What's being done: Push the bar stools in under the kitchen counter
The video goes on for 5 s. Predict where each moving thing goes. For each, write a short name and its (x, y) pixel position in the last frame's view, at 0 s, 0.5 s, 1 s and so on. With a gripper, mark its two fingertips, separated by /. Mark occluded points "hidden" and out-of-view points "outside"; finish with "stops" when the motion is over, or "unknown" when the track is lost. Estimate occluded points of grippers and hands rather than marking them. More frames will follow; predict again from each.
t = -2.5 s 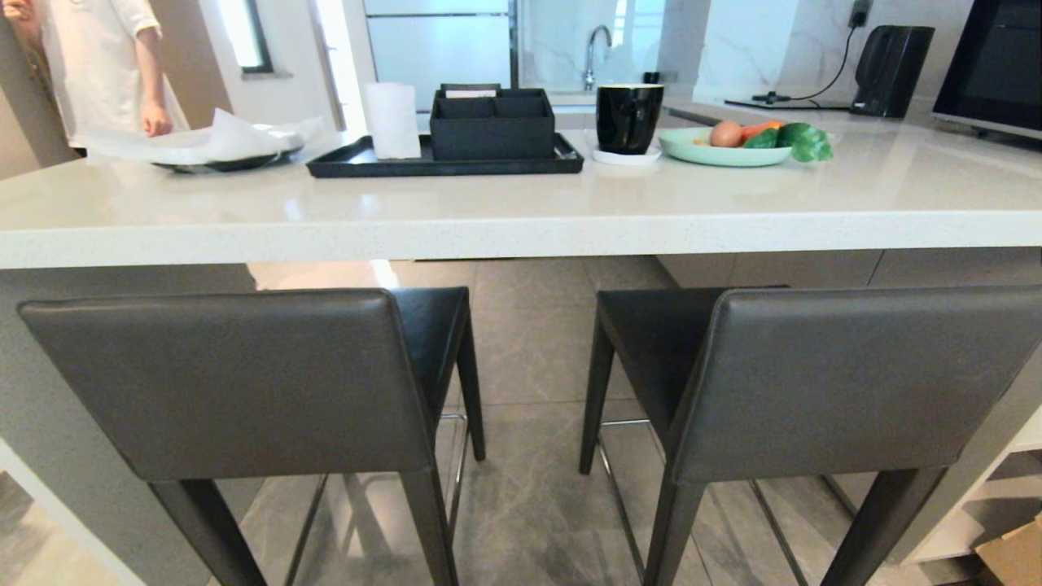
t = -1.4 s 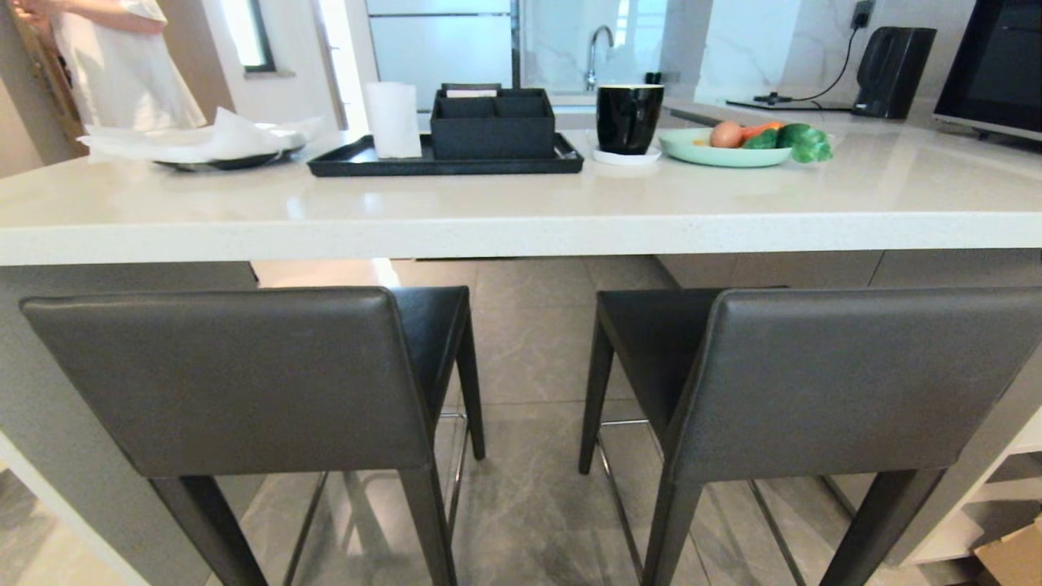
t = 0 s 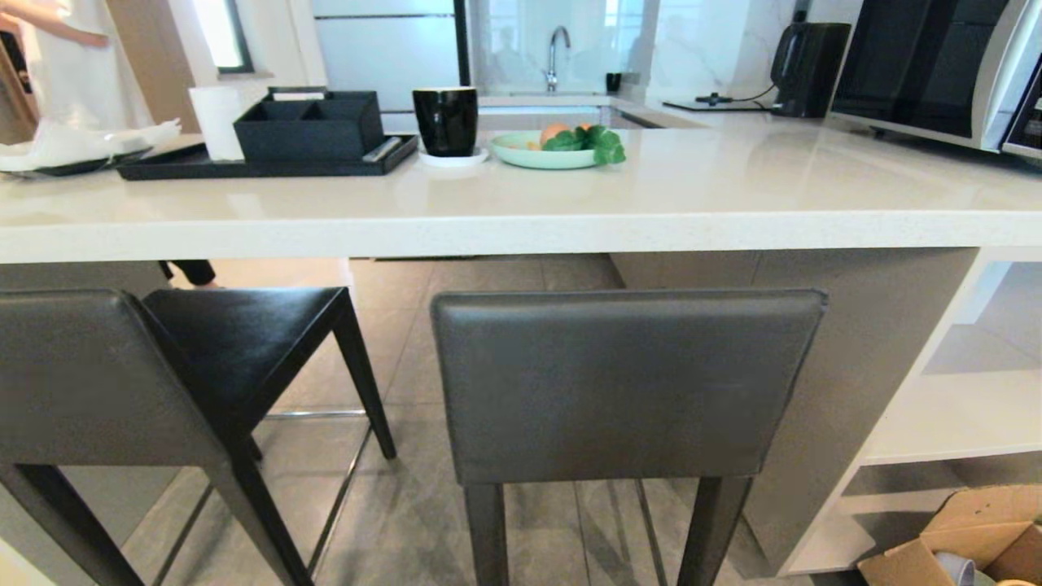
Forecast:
grey leather bar stool: (620, 413) (550, 413) (536, 413) stops
robot's left gripper: outside outside outside outside outside outside outside outside outside (72, 436)/(168, 462) (243, 431)/(287, 482)
robot's right gripper: outside outside outside outside outside outside outside outside outside (986, 469)/outside (838, 489)/(865, 434)

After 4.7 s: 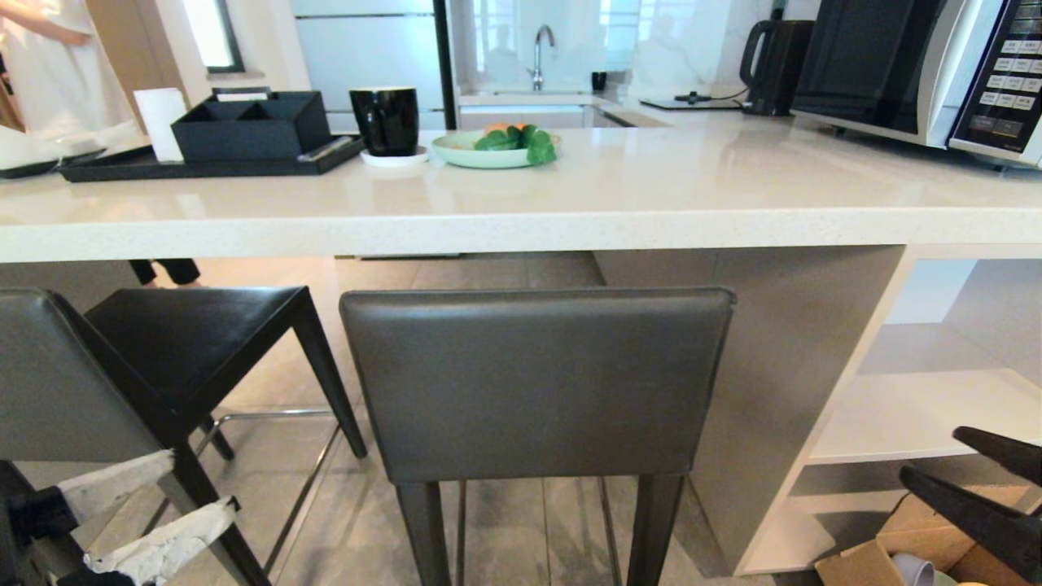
robot's left gripper: (182, 442)/(238, 491) (278, 405)/(318, 453) (319, 405)/(357, 454) (329, 370)/(361, 418) (351, 355)/(380, 397) (370, 353)/(398, 394) (385, 352)/(411, 395) (392, 348)/(418, 391) (406, 349)/(432, 392) (418, 350)/(442, 398) (430, 353)/(455, 404)
robot's right gripper: (900, 461)/(954, 420) (807, 465)/(823, 411) (741, 403)/(761, 362) (704, 392)/(725, 350) (694, 393)/(707, 351) (691, 381)/(699, 337) (699, 391)/(684, 343) (685, 386)/(666, 340) (671, 384)/(656, 340) (662, 387)/(648, 343) (663, 389)/(648, 344)

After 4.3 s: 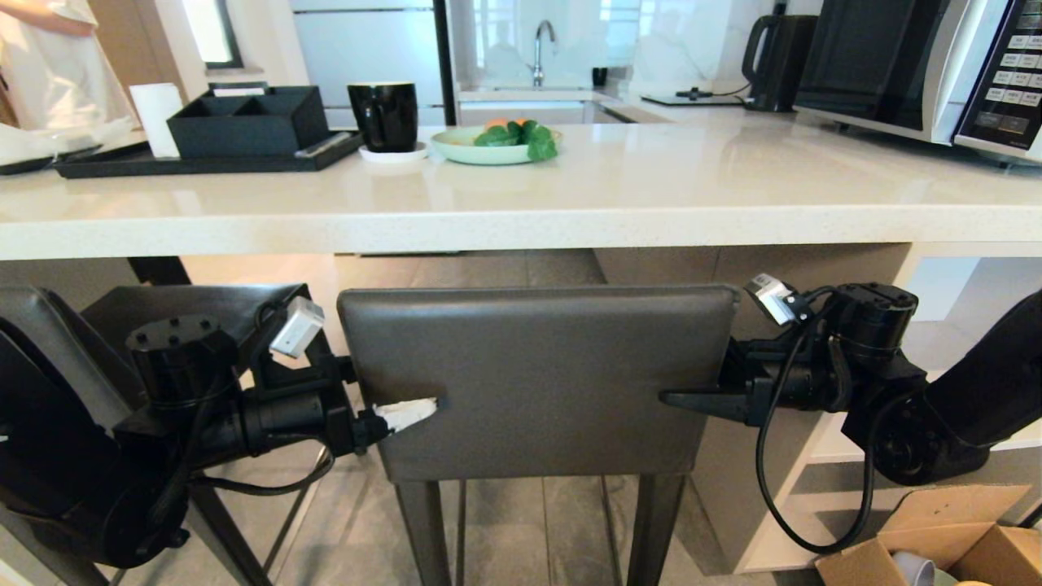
grey leather bar stool: (536, 413) (538, 417) (541, 420) (544, 424) (547, 429) stops
robot's left gripper: (410, 350)/(435, 395) (428, 353)/(452, 404) (429, 353)/(454, 406) (430, 356)/(454, 413) (430, 360)/(454, 419) (407, 366)/(432, 420) (366, 388)/(392, 445) (323, 423)/(350, 499) (171, 365)/(265, 376) (30, 381)/(172, 371) outside/(7, 377)
robot's right gripper: (664, 387)/(649, 343) (663, 389)/(648, 344) (665, 392)/(649, 346) (672, 401)/(654, 351) (679, 408)/(659, 355) (703, 396)/(687, 349) (774, 402)/(750, 353) (815, 392)/(809, 350) (852, 318)/(917, 316) (929, 335)/(1027, 352) outside

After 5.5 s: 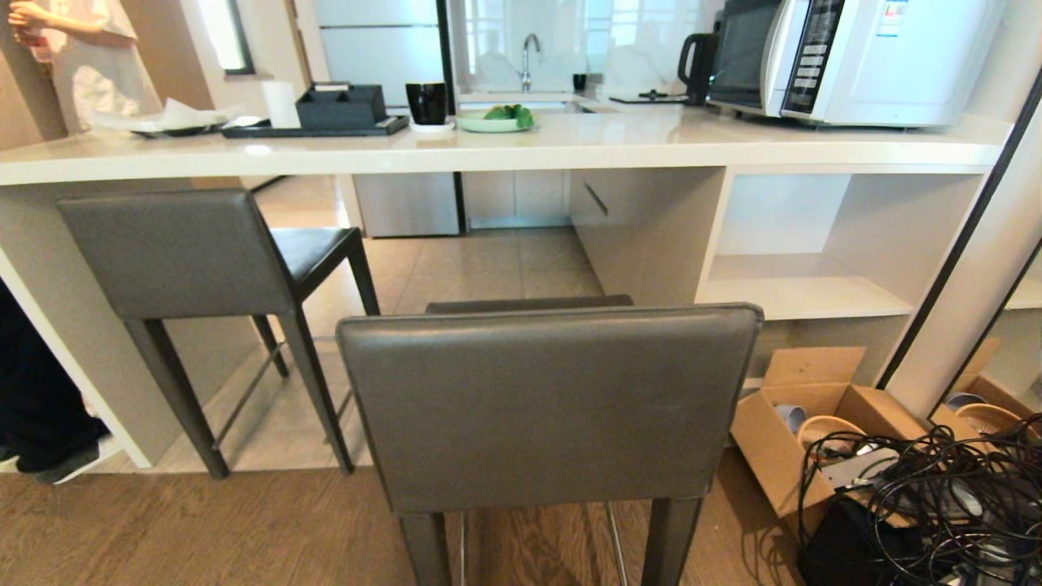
grey leather bar stool: (549, 433) (549, 433) (549, 433) (549, 433) (549, 433) (548, 427) (545, 414) (544, 407) (544, 407) (550, 407) (570, 406)

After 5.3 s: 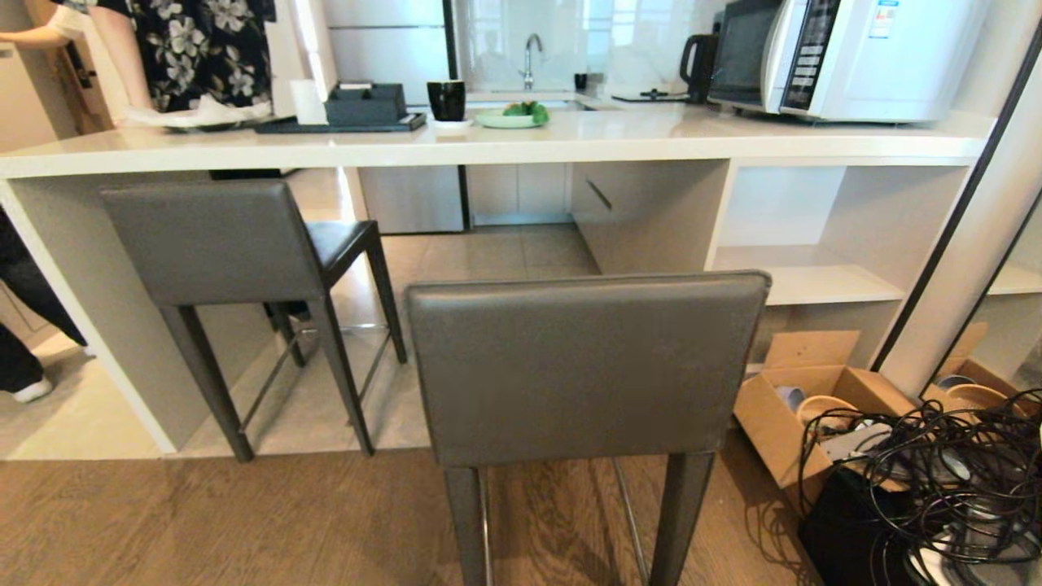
grey leather bar stool: (583, 405) (658, 404) (733, 402) (797, 402) (834, 402) (851, 400) (867, 399) (874, 400) (889, 417) (904, 441) (919, 466)

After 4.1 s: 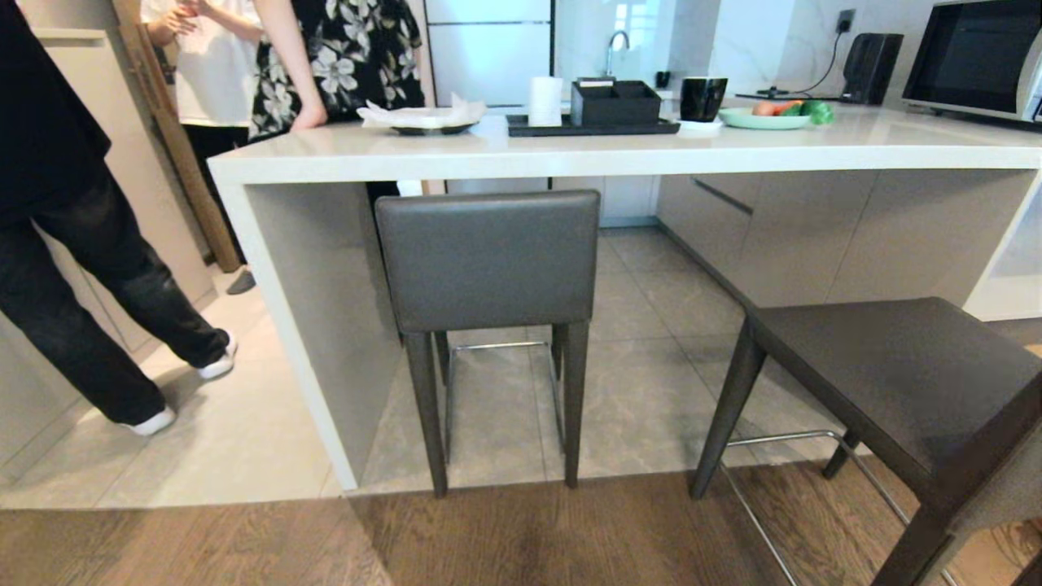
grey leather bar stool: (894, 423) (908, 448) (923, 472) (931, 477) (938, 480) (946, 483) (964, 504) (983, 525) (996, 540) stops

